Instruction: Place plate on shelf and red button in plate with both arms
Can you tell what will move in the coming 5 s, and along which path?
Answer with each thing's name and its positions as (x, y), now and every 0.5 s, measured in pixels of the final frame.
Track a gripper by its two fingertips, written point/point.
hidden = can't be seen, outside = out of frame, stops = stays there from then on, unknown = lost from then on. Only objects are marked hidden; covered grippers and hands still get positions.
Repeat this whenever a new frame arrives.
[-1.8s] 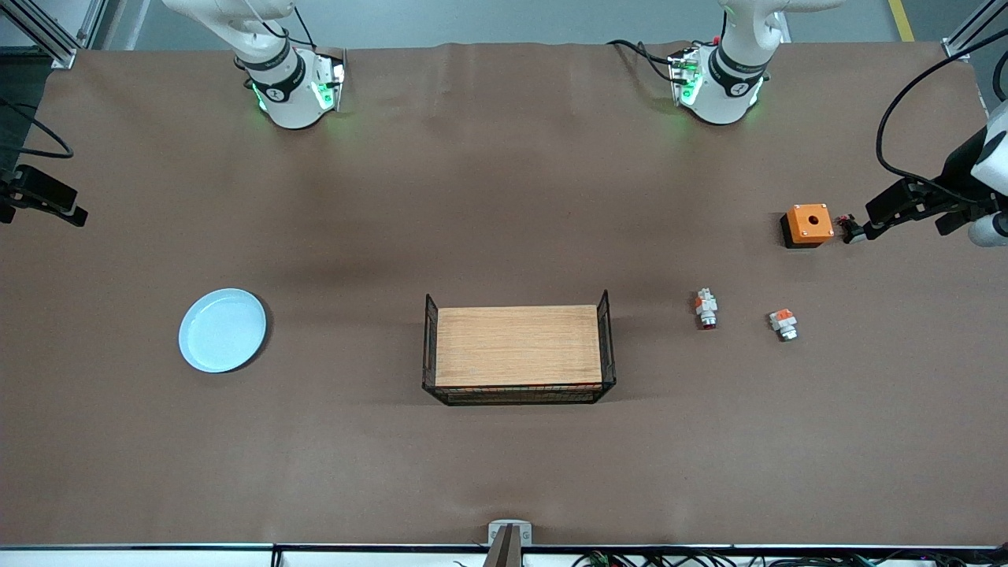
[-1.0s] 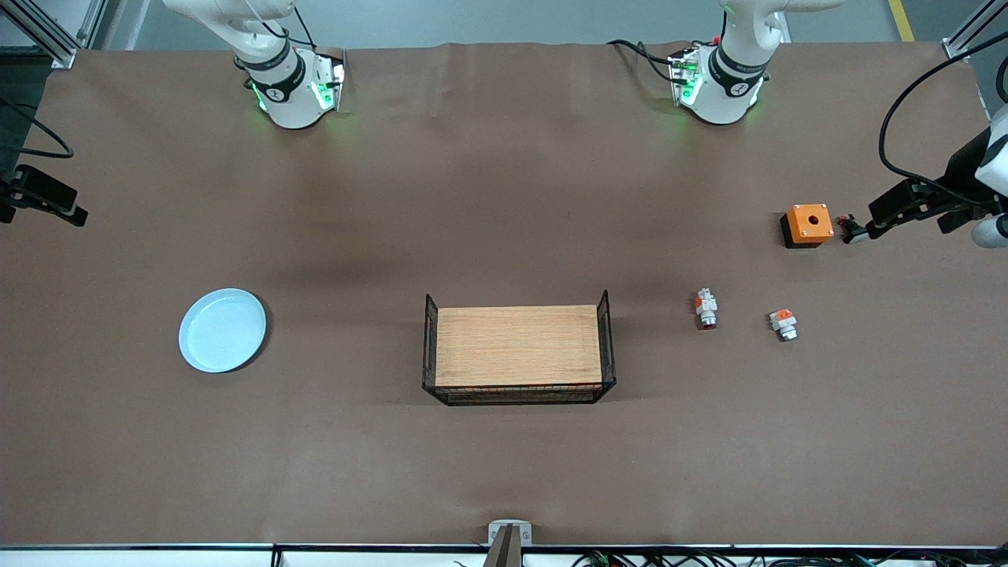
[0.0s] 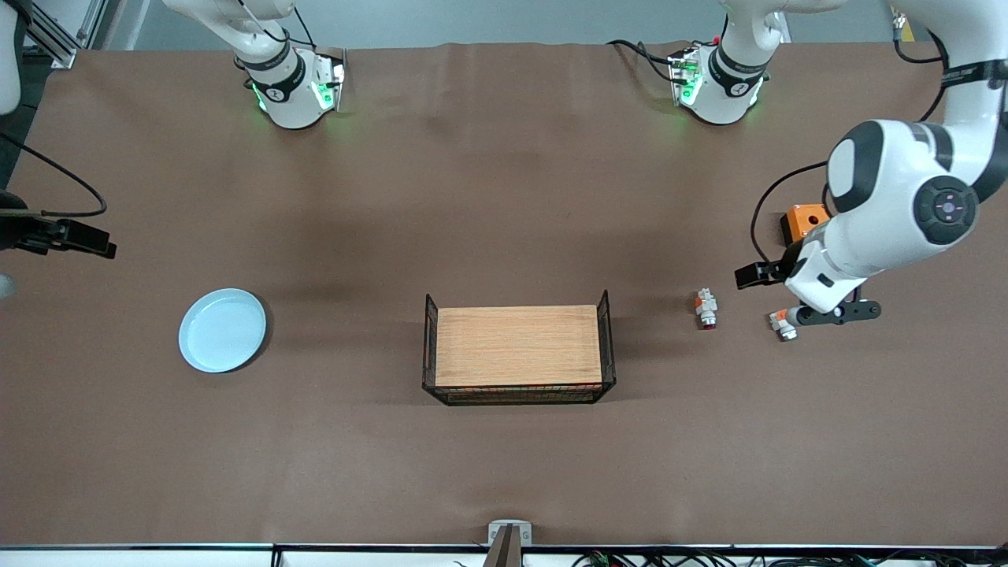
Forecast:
red push button with white body: (706, 309) (706, 309) (706, 309) (706, 309) (706, 309) (706, 309) (706, 309) (735, 312) (764, 314) (773, 315) (775, 315)
robot's left gripper: (740, 284)/(787, 280) (709, 294)/(752, 291) (694, 310)/(734, 307) (689, 309)/(728, 306) (691, 309)/(720, 306) (696, 308)/(710, 307) (696, 309)/(710, 308) (712, 311)/(727, 310) (752, 311)/(768, 309) (760, 313)/(777, 311) (759, 313)/(776, 311)
robot's right gripper: (49, 247)/(111, 251) (37, 265)/(95, 263) (66, 288)/(120, 284) (99, 331)/(149, 311) (142, 353)/(185, 331) (160, 375)/(196, 345) (172, 372)/(205, 343) (177, 370)/(205, 344) (183, 365)/(200, 349) (192, 357)/(193, 355) (193, 348)/(195, 347)

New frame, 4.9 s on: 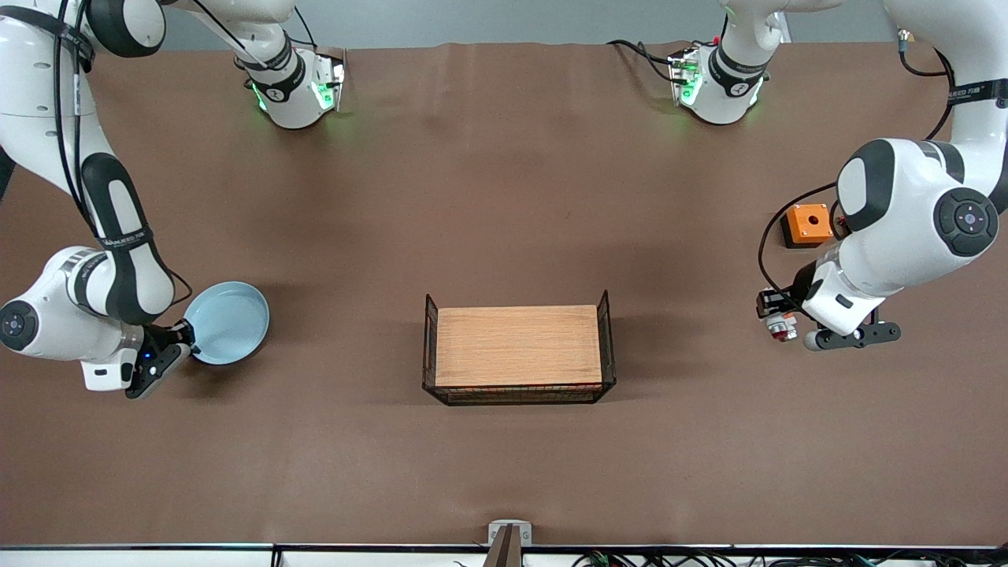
light blue plate: (225, 323) (217, 293) (208, 262) (238, 243) (307, 235) (377, 239) (461, 253) (502, 274) (512, 293) (517, 308) (521, 319)
robot's right gripper: (193, 351)/(195, 350) (176, 329)/(177, 328) (157, 288)/(159, 287) (187, 250)/(188, 250) (255, 228)/(257, 228) (327, 217)/(329, 218) (427, 220)/(428, 222) (468, 236)/(469, 237) (479, 252)/(480, 254) (489, 269)/(490, 270) (490, 284)/(491, 286)

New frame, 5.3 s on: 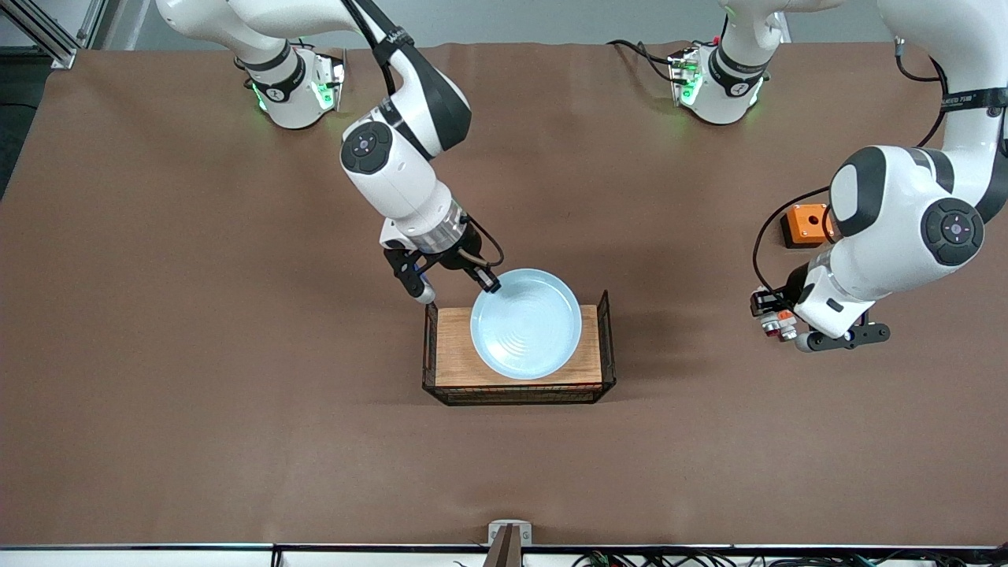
red push button with white body: (769, 315) (769, 315) (769, 315) (769, 315) (774, 306) (746, 271) (683, 262) (622, 282) (562, 301) (550, 312) (541, 322)
robot's left gripper: (754, 312)/(771, 309) (754, 312)/(770, 309) (754, 312)/(770, 309) (754, 312)/(770, 309) (757, 308)/(774, 306) (743, 261)/(762, 258) (653, 237)/(670, 229) (581, 270)/(594, 257) (548, 305)/(555, 288) (533, 334)/(534, 317) (529, 336)/(530, 319)
robot's right gripper: (495, 288)/(496, 289) (499, 292)/(500, 293) (498, 293)/(499, 294) (495, 290)/(502, 297) (483, 280)/(506, 309) (431, 252)/(460, 289) (334, 235)/(379, 261) (214, 255)/(267, 262) (140, 267)/(196, 268) (76, 275)/(137, 268) (36, 236)/(104, 228)

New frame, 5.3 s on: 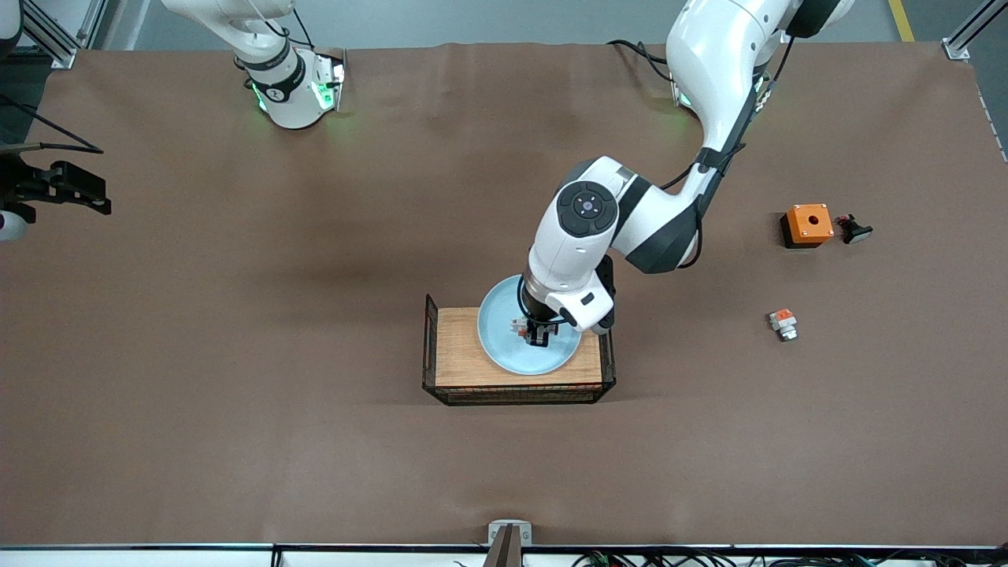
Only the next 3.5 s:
robot's left gripper: (528, 335)/(529, 319) (529, 347)/(532, 310) (549, 345)/(557, 298) (653, 295)/(684, 252) (764, 268)/(812, 243) (836, 235)/(889, 222) (859, 252)/(912, 241) (876, 262)/(932, 252)
robot's right gripper: (37, 218)/(107, 210) (42, 205)/(108, 208) (34, 218)/(102, 219) (21, 231)/(92, 228) (11, 229)/(81, 228) stops

